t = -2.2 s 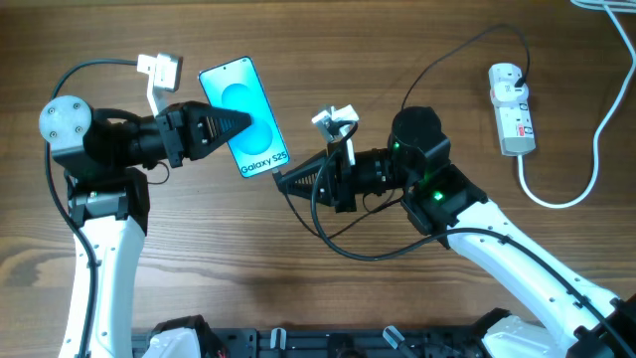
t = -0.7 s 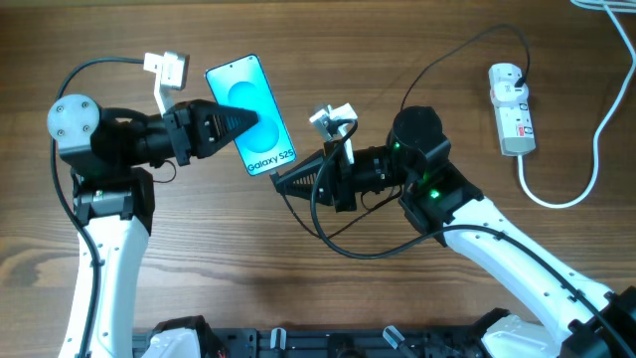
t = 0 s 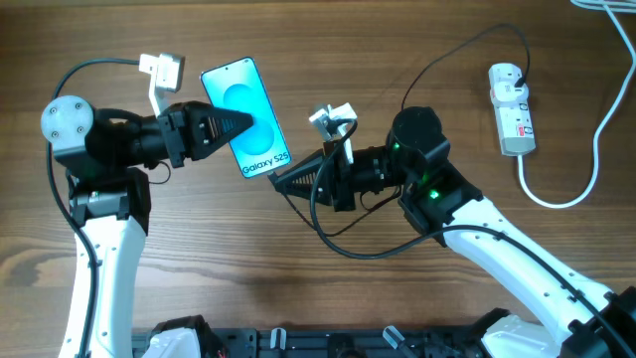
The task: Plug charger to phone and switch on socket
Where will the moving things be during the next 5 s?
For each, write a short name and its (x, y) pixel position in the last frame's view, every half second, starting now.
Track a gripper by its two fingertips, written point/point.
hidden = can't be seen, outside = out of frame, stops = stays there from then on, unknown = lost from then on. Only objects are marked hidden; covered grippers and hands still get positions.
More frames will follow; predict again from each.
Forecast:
Galaxy phone with turquoise screen: (245, 117) (251, 115) (259, 112) (265, 110) (267, 113) (264, 131) (251, 125) (249, 119) (256, 121) (263, 124) (257, 127)
black charger cable plug: (274, 180) (277, 177) (280, 174) (284, 173) (286, 176) (279, 194) (270, 187) (270, 181) (277, 182) (286, 185) (294, 183)
robot's left gripper: (251, 120)/(251, 120) (254, 113)/(254, 113) (266, 111)/(266, 112) (273, 113)/(274, 113) (275, 116)/(275, 116) (281, 140)/(281, 140) (255, 123)/(255, 123) (255, 121)/(255, 121) (263, 127)/(263, 127) (272, 127)/(272, 127) (264, 135)/(264, 135)
robot's right gripper: (277, 184)/(277, 183) (271, 175)/(271, 175) (278, 174)/(278, 173) (283, 174)/(283, 174) (286, 175)/(286, 175) (282, 167)/(288, 154) (268, 194)/(270, 190) (267, 185)/(268, 185) (276, 187)/(276, 186) (283, 188)/(283, 187) (284, 181)/(292, 171)

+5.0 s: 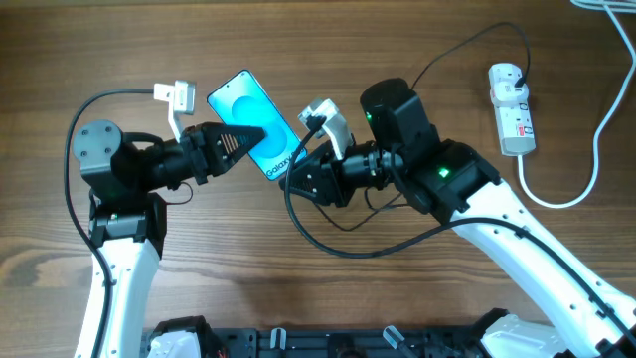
Galaxy phone with turquoise screen: (256, 125) (271, 153) (290, 155) (310, 130) (316, 161) stops
black charger cable plug: (293, 181) (302, 208) (313, 206) (327, 174) (331, 198) stops
robot's left gripper: (264, 134)/(264, 134) (275, 161)/(275, 161) (288, 164)/(288, 164) (314, 129)/(314, 129) (318, 169)/(318, 169) (314, 165)/(321, 161) (269, 165)/(278, 156) (155, 229)/(208, 214) (154, 239)/(207, 223) stops
robot's right gripper: (283, 182)/(291, 172) (321, 178)/(341, 144) (373, 189)/(424, 159) (383, 198)/(437, 178) (383, 199)/(437, 179) (383, 199)/(437, 179) (392, 194)/(428, 181) (456, 216)/(456, 216) (497, 162)/(497, 163) (555, 112)/(555, 112) (528, 100)/(528, 100)

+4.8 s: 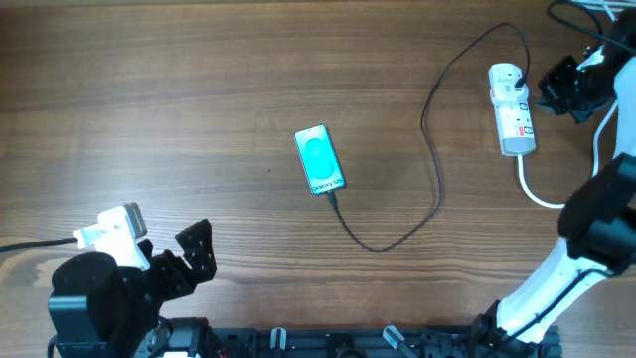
robot's left gripper: (153, 240)/(207, 223) (153, 240)/(207, 223) (153, 240)/(207, 222) (153, 240)/(207, 223) (153, 240)/(207, 222) (153, 240)/(207, 222) (153, 240)/(207, 223) (153, 240)/(207, 223) (183, 185)/(233, 192) (176, 190)/(224, 188) (171, 190)/(222, 188)
robot's right gripper: (537, 101)/(537, 101) (522, 104)/(522, 104) (528, 121)/(528, 121) (580, 138)/(580, 138) (500, 255)/(557, 280) (465, 195)/(521, 177) (447, 186)/(497, 181) stops

